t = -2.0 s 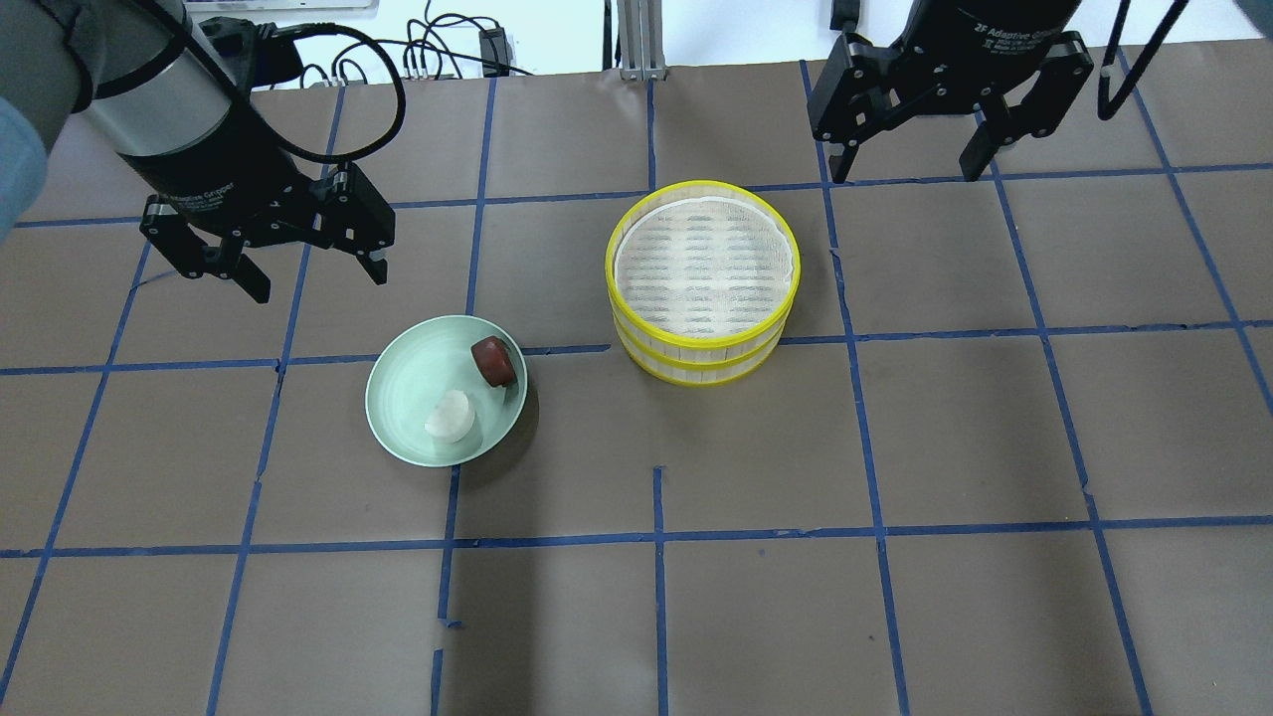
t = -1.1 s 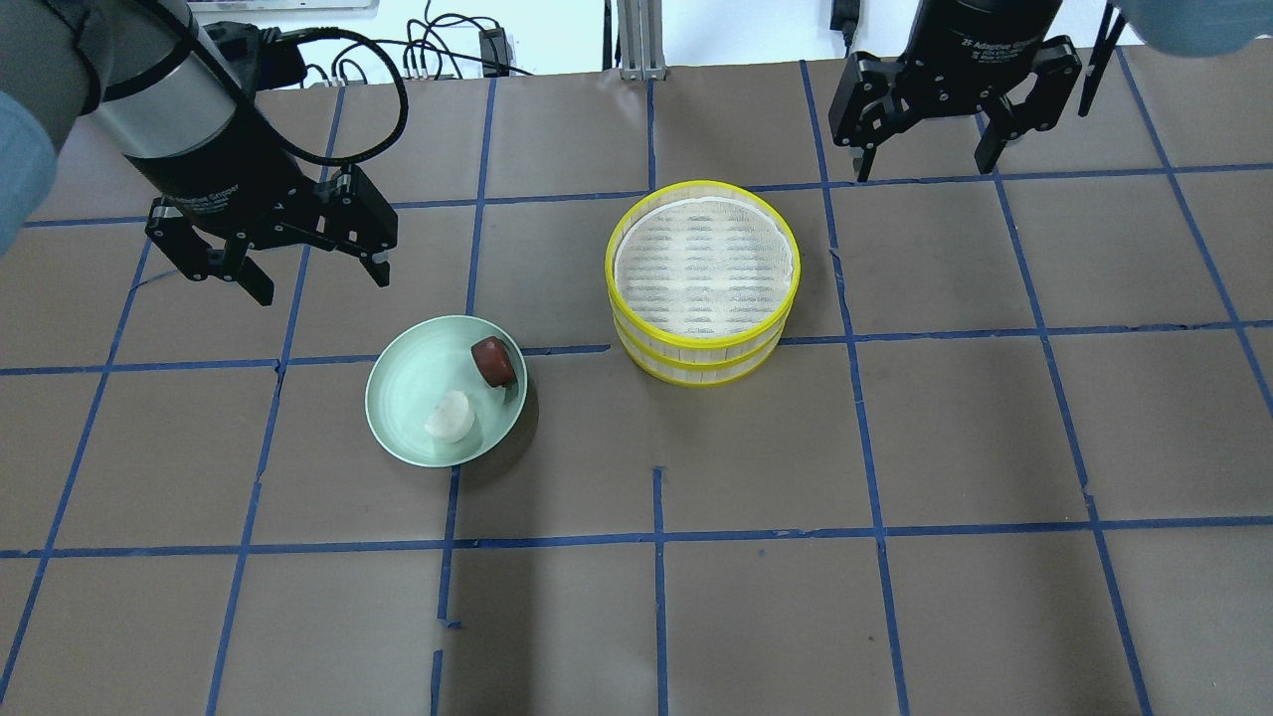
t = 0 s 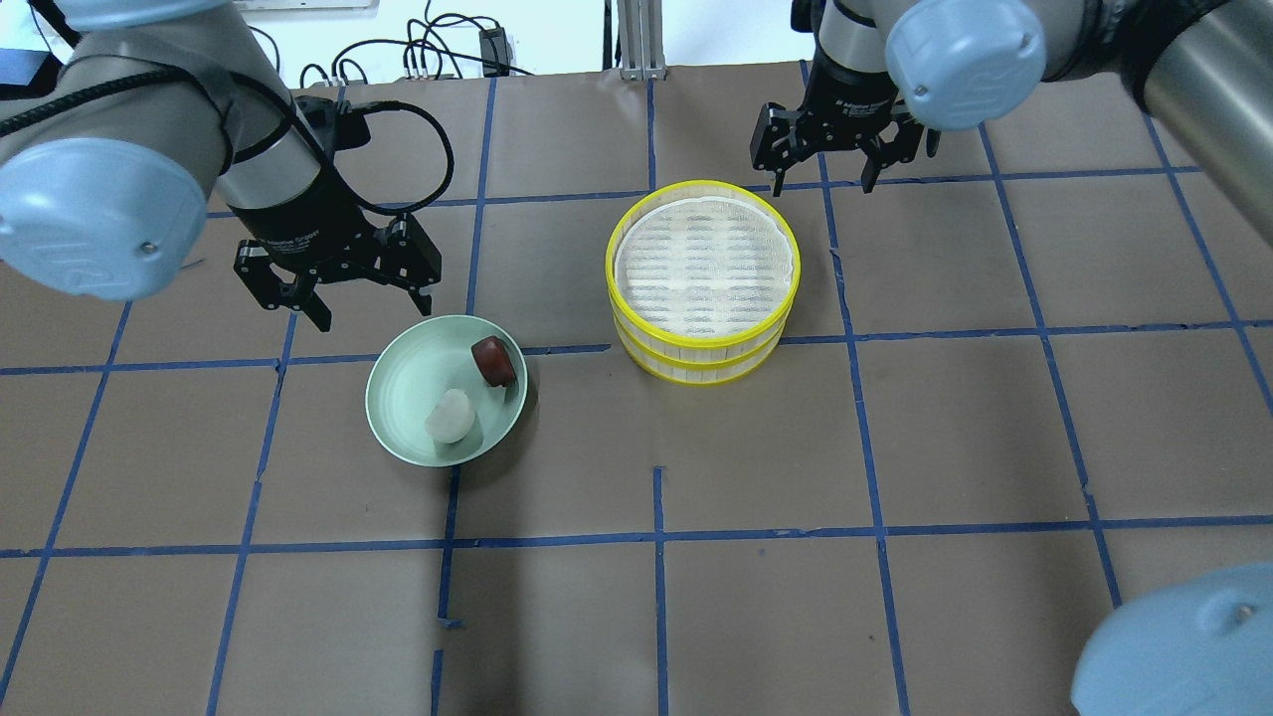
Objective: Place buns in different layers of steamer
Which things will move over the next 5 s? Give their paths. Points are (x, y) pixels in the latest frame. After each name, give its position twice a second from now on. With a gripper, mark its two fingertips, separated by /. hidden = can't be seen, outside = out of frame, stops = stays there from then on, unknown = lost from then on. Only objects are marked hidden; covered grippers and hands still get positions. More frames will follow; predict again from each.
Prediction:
yellow steamer layer with white liner: (702, 273) (702, 273) (702, 273) (704, 276) (746, 261) (805, 254) (915, 249) (968, 247) stops
white bun: (449, 416) (449, 417) (448, 420) (448, 420) (448, 420) (448, 418) (448, 415) (450, 394) (454, 358) (505, 315) (587, 293)
robot's left gripper: (341, 334)/(430, 323) (376, 393)/(454, 394) (400, 407)/(466, 423) (411, 392)/(472, 417) (415, 381)/(474, 408) (415, 384)/(469, 409) (435, 395)/(458, 405) (448, 393)/(450, 393) (451, 355)/(453, 355) (491, 285)/(492, 285) (599, 271)/(601, 271)
robot's right gripper: (767, 208)/(847, 205) (759, 258)/(829, 255) (775, 272)/(808, 271) (795, 273)/(802, 273) (832, 258)/(839, 257) (943, 218)/(950, 217) (1030, 216)/(1037, 214) (1051, 223)/(1058, 221) stops

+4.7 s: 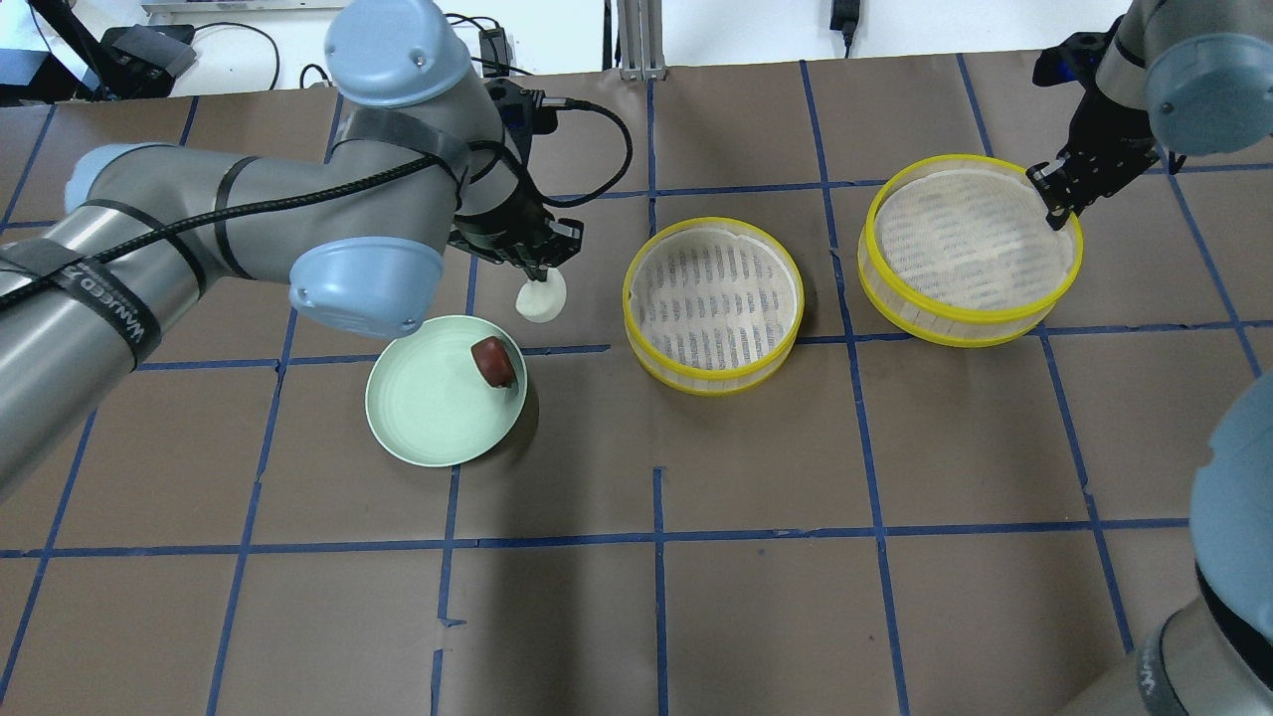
yellow steamer layer with white liner: (971, 251) (971, 251) (971, 251) (959, 243) (840, 246) (754, 262) (730, 267) (718, 269) (717, 273) stops
white bun: (539, 294) (625, 292) (712, 269) (726, 259) (726, 255) hidden hidden hidden hidden hidden hidden
brown bun: (493, 362) (493, 362) (493, 362) (493, 362) (493, 362) (493, 362) (493, 362) (496, 361) (506, 349) (509, 309) (511, 271)
robot's left gripper: (536, 274)/(538, 274) (643, 265)/(645, 265) (661, 264)/(681, 262) (598, 270)/(665, 273) (461, 337)/(530, 338) (440, 375)/(505, 362) (464, 368)/(524, 350) (474, 361)/(527, 345) (493, 349)/(507, 345) (486, 310)/(499, 306) (502, 262)/(517, 257)
robot's right gripper: (1051, 225)/(1058, 223) (1051, 226)/(1058, 224) (1051, 226)/(1058, 225) (1037, 216)/(1045, 215) (934, 233)/(942, 232) (845, 256)/(853, 256) (817, 257)/(824, 257) (809, 272)/(817, 272) (809, 277)/(817, 277) (797, 279)/(804, 280) (799, 280)/(807, 280)

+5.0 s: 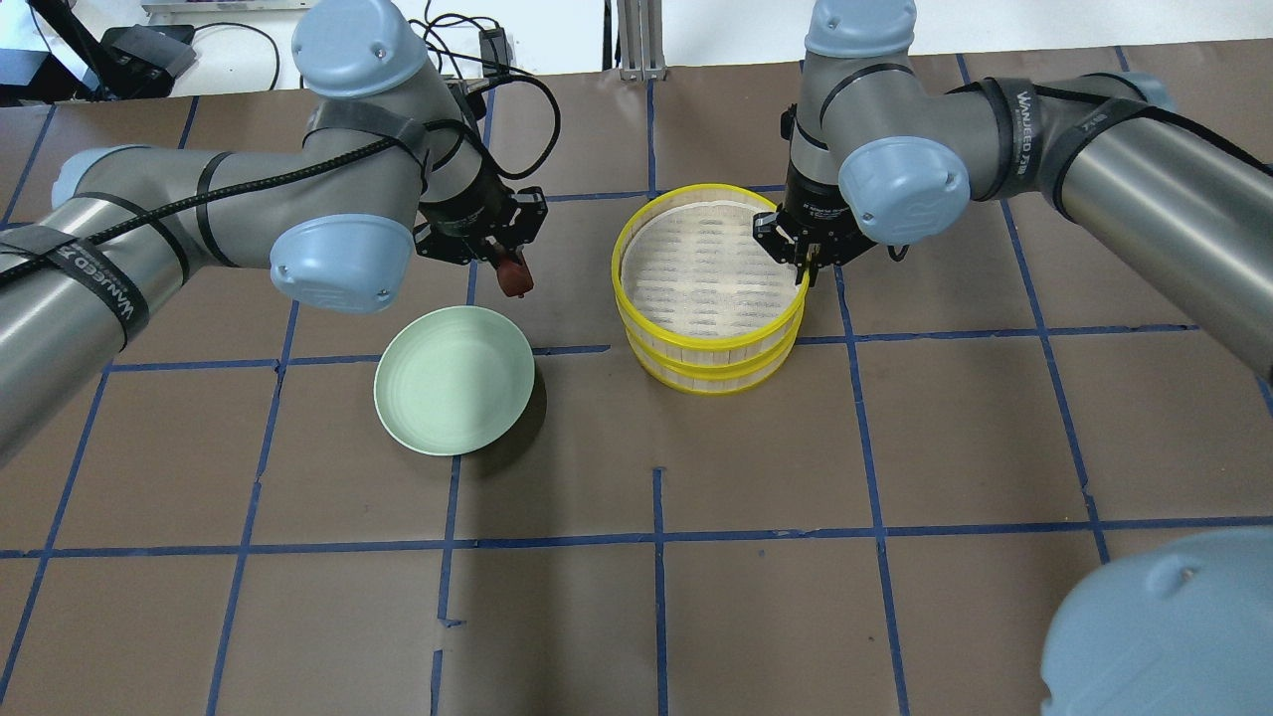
brown bun: (511, 271) (521, 275) (530, 282) (536, 292) (565, 275) (627, 232) (699, 221) (746, 258) (760, 289) stops
robot's left gripper: (502, 263)/(516, 258) (511, 254)/(526, 249) (520, 274)/(537, 270) (524, 283)/(541, 279) (548, 273)/(566, 268) (608, 227)/(626, 220) (687, 189)/(705, 183) (680, 197)/(752, 165) (645, 183)/(723, 169) (506, 214)/(588, 204) (369, 283)/(465, 274)
robot's right gripper: (799, 280)/(807, 280) (800, 281)/(808, 281) (802, 279)/(809, 280) (805, 279)/(812, 279) (806, 280)/(816, 281) (808, 249)/(880, 248) (885, 196)/(988, 194) (883, 206)/(1000, 198) (871, 205)/(983, 199) stops

